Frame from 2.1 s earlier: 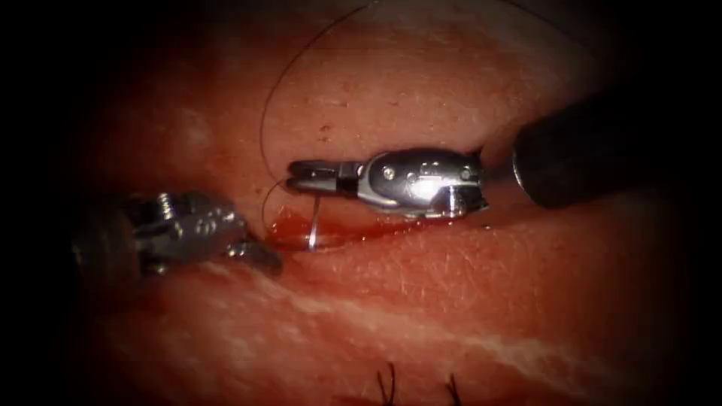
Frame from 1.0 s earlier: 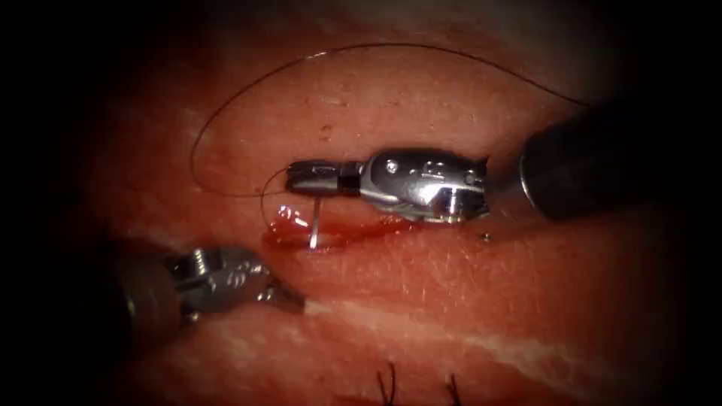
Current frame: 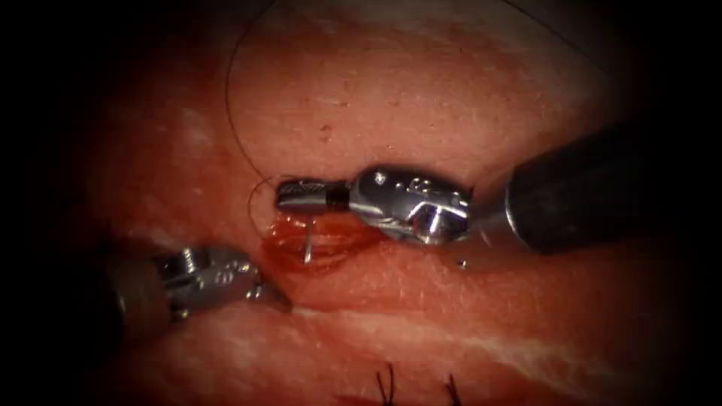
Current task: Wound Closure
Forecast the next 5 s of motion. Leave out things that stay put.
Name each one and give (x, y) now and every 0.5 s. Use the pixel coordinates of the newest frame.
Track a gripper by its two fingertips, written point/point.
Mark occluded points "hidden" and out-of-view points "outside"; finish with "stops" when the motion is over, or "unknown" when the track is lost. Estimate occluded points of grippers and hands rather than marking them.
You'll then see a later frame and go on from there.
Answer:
curved suture needle: (309, 235) (305, 243) (302, 250) (301, 267) (301, 291) (308, 259) (309, 251) (309, 248) (309, 250) (309, 265) (286, 289)
thin black suture thread: (299, 56) (294, 61) (286, 66) (312, 146) (361, 276) (361, 290) (333, 236) (299, 164) (281, 145) (335, 200) (342, 193)
left gripper: (292, 304)/(288, 312) (289, 307)/(285, 314) (287, 307)/(282, 315) (287, 306)/(282, 314) (289, 304)/(284, 312) (283, 288)/(281, 299) (292, 280)/(290, 300) (305, 275)/(302, 303) (331, 282)/(329, 305) (339, 287)/(337, 303) (312, 309)/(307, 326)
right gripper: (279, 187)/(276, 203) (272, 198)/(269, 213) (268, 207)/(264, 222) (269, 225)/(263, 240) (271, 249)/(264, 263) (351, 183)/(347, 212) (370, 167)/(367, 198) (375, 162)/(371, 194) (372, 167)/(368, 199) (370, 172)/(367, 203) (349, 195)/(348, 235)

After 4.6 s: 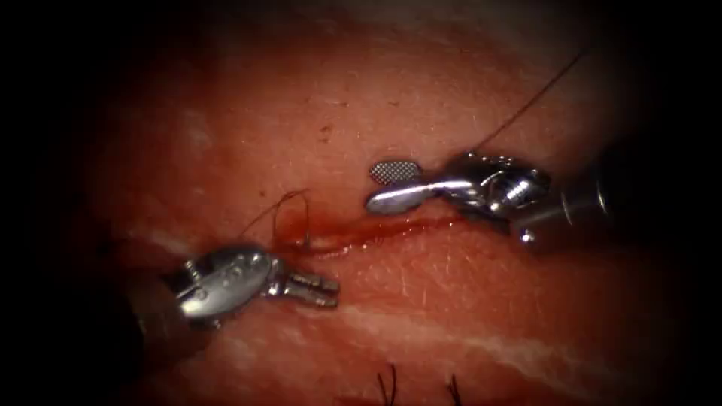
curved suture needle: (309, 268) (280, 294) (251, 320) (224, 332) (202, 291) (202, 221) (176, 163) (167, 150) (165, 145) (162, 141) (159, 136)
thin black suture thread: (350, 214) (340, 188) (330, 162) (319, 145) (307, 166) (311, 175) (311, 157) (310, 148) (313, 156) (317, 168) (322, 180)
left gripper: (340, 288)/(337, 302) (305, 315)/(300, 332) (270, 342)/(262, 362) (237, 354)/(227, 377) (210, 306)/(202, 332) (175, 232)/(173, 256) (142, 177)/(142, 194) (135, 163)/(135, 178) (134, 159)/(134, 174) (133, 157)/(132, 171) (132, 155)/(131, 168)
right gripper: (370, 173)/(367, 204) (344, 201)/(343, 242) (318, 230)/(320, 281) (298, 263)/(301, 315) (296, 314)/(298, 334) (282, 346)/(282, 370) (310, 281)/(307, 340) (303, 276)/(302, 298) (306, 281)/(305, 309) (314, 285)/(313, 334) (323, 289)/(322, 359)

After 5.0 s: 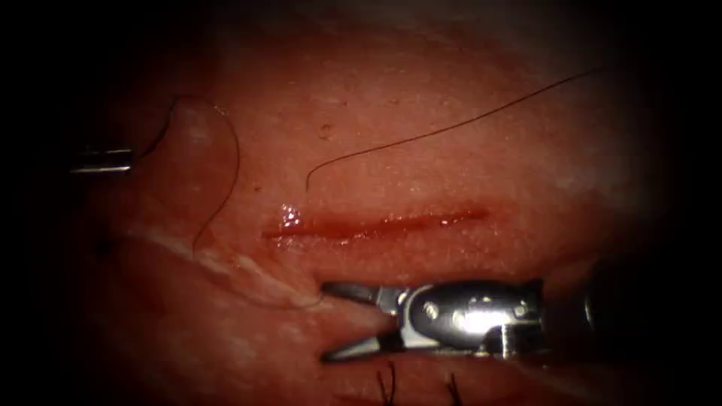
thin black suture thread: (322, 180) (318, 180) (316, 186) (316, 220) (322, 164) (293, 158) (288, 248) (341, 230) (395, 212) (388, 182) (311, 184)
right gripper: (323, 289)/(322, 359) (311, 287)/(311, 318) (299, 319)/(299, 328) (250, 392)/(271, 404) (320, 265)/(317, 335) (305, 279)/(305, 288) (293, 404)/(296, 404) (301, 337)/(300, 366) (309, 270)/(305, 327) (306, 298)/(305, 319) (305, 386)/(306, 388)

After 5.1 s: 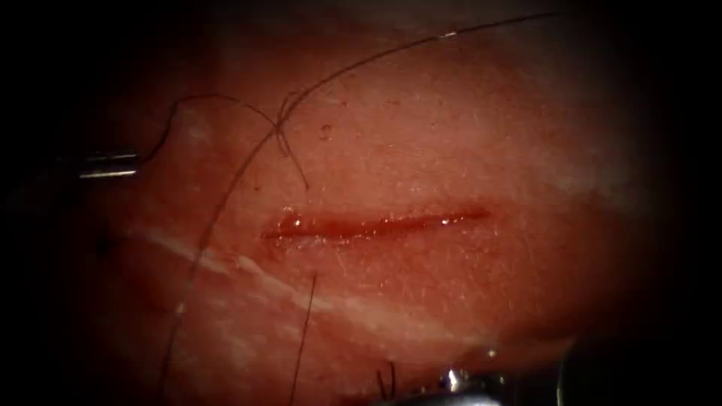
thin black suture thread: (293, 186) (226, 209) (222, 209) (228, 209) (265, 209) (288, 211) (292, 218) (302, 226) (312, 234) (305, 239) (288, 242)
right gripper: (305, 404)/(307, 404) (310, 309)/(310, 382) (309, 307)/(309, 344) (307, 308)/(307, 324) (301, 325)/(304, 374) (304, 303)/(306, 371) (314, 260)/(312, 324) (316, 271)/(315, 338) (318, 281)/(317, 351) (317, 305)/(316, 353) (314, 337)/(314, 346)

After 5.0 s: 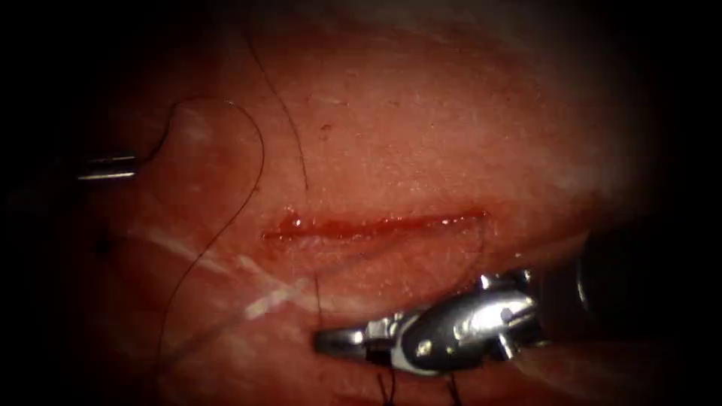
thin black suture thread: (288, 242) (285, 207) (283, 171) (278, 173) (258, 212) (251, 244) (350, 223) (382, 197) (375, 196) (382, 200) (399, 167)
right gripper: (314, 337)/(314, 346) (315, 306)/(315, 340) (317, 275)/(316, 334) (317, 289)/(317, 308) (315, 367)/(315, 376) outside (310, 264)/(312, 326) (315, 315)/(317, 345) outside (314, 338)/(319, 404) (314, 294)/(318, 351)

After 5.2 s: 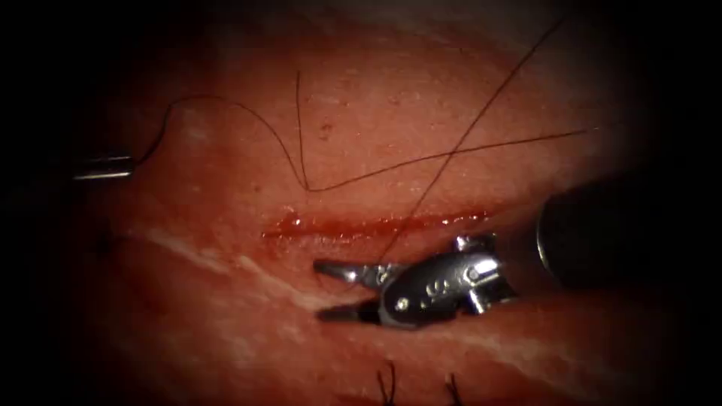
curved suture needle: (158, 141) (158, 141) (157, 91) (156, 47) hidden hidden hidden (221, 72) stops
thin black suture thread: (406, 147) (378, 124) (366, 148) (359, 168) (377, 150) (367, 116) (326, 113) (237, 141) (239, 149) (241, 157) (243, 164)
left gripper: (131, 160)/(131, 174) (131, 160)/(131, 174) (131, 112)/(132, 126) (132, 71)/(133, 85) outside outside (205, 9)/(209, 25) (169, 54)/(178, 116) (160, 81)/(167, 150) (151, 107)/(155, 183) (144, 129)/(146, 210)
right gripper: (315, 265)/(317, 315) (311, 324)/(311, 333) (313, 321)/(313, 360) (316, 316)/(317, 381) (329, 305)/(332, 369) (329, 300)/(332, 364) (337, 286)/(338, 352) (375, 226)/(370, 294) (340, 197)/(336, 246) (305, 169)/(302, 197) (278, 147)/(275, 158)

